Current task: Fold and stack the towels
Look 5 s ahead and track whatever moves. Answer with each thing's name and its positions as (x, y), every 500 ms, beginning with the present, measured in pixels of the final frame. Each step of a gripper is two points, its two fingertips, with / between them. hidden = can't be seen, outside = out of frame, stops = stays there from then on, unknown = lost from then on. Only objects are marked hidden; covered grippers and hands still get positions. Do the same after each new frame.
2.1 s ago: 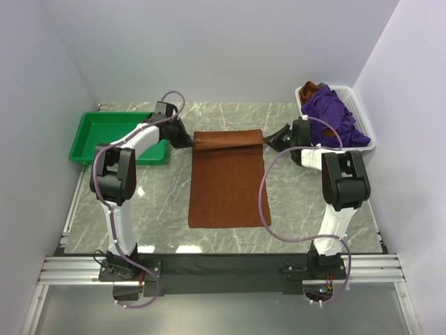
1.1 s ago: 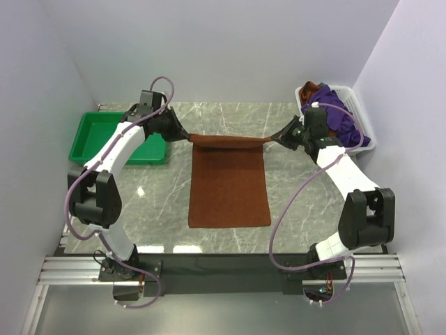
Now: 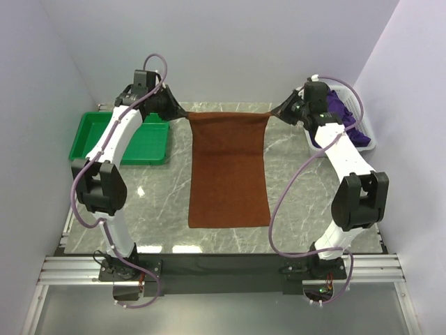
brown towel: (229, 170) (229, 184) (229, 191) (229, 192) (229, 191) (229, 185) (228, 180) (227, 175) (226, 173) (226, 174) (226, 177)
robot's left gripper: (186, 115)/(186, 115) (184, 146)/(184, 146) (182, 187)/(182, 187) (186, 211)/(186, 211) (186, 213)/(186, 213) (188, 193)/(188, 193) (186, 185)/(186, 185) (184, 188)/(184, 188) (183, 170)/(183, 170) (184, 194)/(184, 194) (185, 207)/(185, 207)
robot's right gripper: (273, 112)/(273, 112) (274, 143)/(274, 143) (272, 182)/(272, 182) (272, 204)/(272, 204) (271, 209)/(271, 209) (268, 194)/(268, 194) (267, 178)/(267, 178) (267, 181)/(267, 181) (270, 166)/(270, 166) (271, 189)/(271, 189) (270, 198)/(270, 198)

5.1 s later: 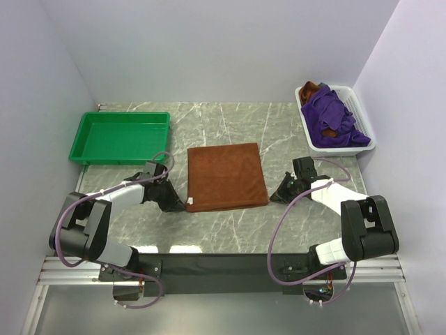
robot's left gripper: (185, 208)/(185, 208) (171, 211)/(186, 202) (188, 207)/(195, 204) (185, 208)/(195, 204) (189, 202)/(199, 199) (187, 210)/(199, 205) (195, 158)/(207, 151) (198, 148)/(207, 143) (196, 148)/(208, 140) (192, 152)/(205, 146) (184, 196)/(196, 192)
robot's right gripper: (271, 199)/(272, 199) (274, 191)/(278, 194) (254, 195)/(256, 196) (263, 195)/(265, 196) (237, 195)/(241, 194) (249, 202)/(252, 202) (235, 150)/(240, 153) (236, 143)/(240, 148) (249, 139)/(253, 144) (236, 154)/(242, 155) (243, 194)/(249, 194)

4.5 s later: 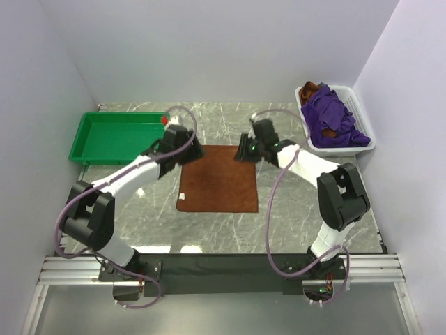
brown towel: (218, 179) (219, 180) (224, 193) stops
robot's left gripper: (192, 157)/(204, 152) (184, 197)/(196, 193) (180, 211)/(200, 203) (167, 162)/(188, 161) (177, 151)/(194, 156) (179, 151)/(196, 157) (180, 156)/(196, 162) (184, 153)/(197, 159) (187, 160)/(195, 163) (188, 161)/(194, 163) (192, 162)/(192, 162)
robot's right gripper: (235, 158)/(241, 159) (244, 195)/(249, 194) (254, 205)/(262, 204) (258, 158)/(267, 155) (257, 156)/(262, 153) (255, 160)/(259, 156) (252, 163)/(256, 160) (253, 163)/(253, 162) stops

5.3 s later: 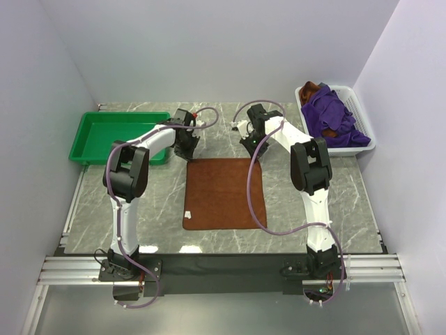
brown towel: (224, 194) (224, 181) (224, 175) (224, 178) (224, 182) (224, 185) (224, 189) stops
robot's left gripper: (191, 161)/(191, 161) (189, 150)/(189, 150) (186, 140)/(186, 140) (187, 151)/(187, 151) (185, 157)/(185, 157) (184, 175)/(184, 175) (184, 181)/(184, 181) (183, 189)/(183, 189) (184, 193)/(184, 193) (183, 189)/(183, 189) (177, 198)/(185, 197)
robot's right gripper: (254, 162)/(254, 162) (255, 149)/(255, 149) (258, 140)/(258, 140) (260, 150)/(260, 150) (262, 160)/(262, 160) (261, 170)/(261, 170) (262, 182)/(262, 182) (262, 185)/(262, 185) (261, 189)/(261, 189) (262, 187)/(262, 187) (263, 194)/(264, 193)

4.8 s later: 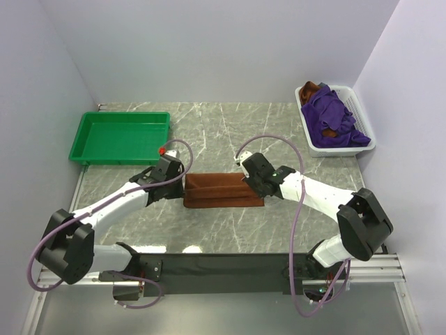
robot's left gripper: (182, 193)/(183, 193) (171, 198)/(189, 195) (197, 182)/(209, 179) (189, 195)/(205, 190) (187, 191)/(197, 188) (191, 188)/(191, 188) (187, 181)/(188, 181) (172, 187)/(193, 184) (180, 208)/(191, 205) (187, 207)/(188, 207) (175, 212)/(190, 207)
robot's right gripper: (261, 189)/(261, 189) (260, 202)/(265, 197) (249, 188)/(257, 186) (269, 190)/(278, 193) (267, 194)/(275, 198) (266, 199)/(274, 202) (266, 200)/(272, 203) (267, 195)/(273, 196) stops

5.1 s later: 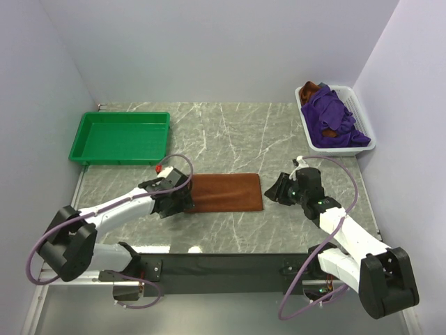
robot's left gripper: (173, 213)/(190, 207) (191, 186)/(199, 182) (185, 185)/(193, 181) (181, 184)/(198, 176) (184, 210)/(192, 207) (177, 215)/(189, 209) (191, 181)/(197, 178) (198, 177)/(202, 175) (190, 168)/(205, 161) (173, 200)/(186, 194) (198, 208)/(203, 205)
robot's right gripper: (265, 193)/(271, 194) (252, 195)/(257, 196) (253, 204)/(257, 206) (253, 190)/(258, 191) (241, 172)/(246, 174) (246, 167)/(250, 169) (218, 195)/(221, 195) (213, 213)/(216, 213) (219, 202)/(224, 201) (244, 195)/(249, 195) (257, 184)/(263, 186)

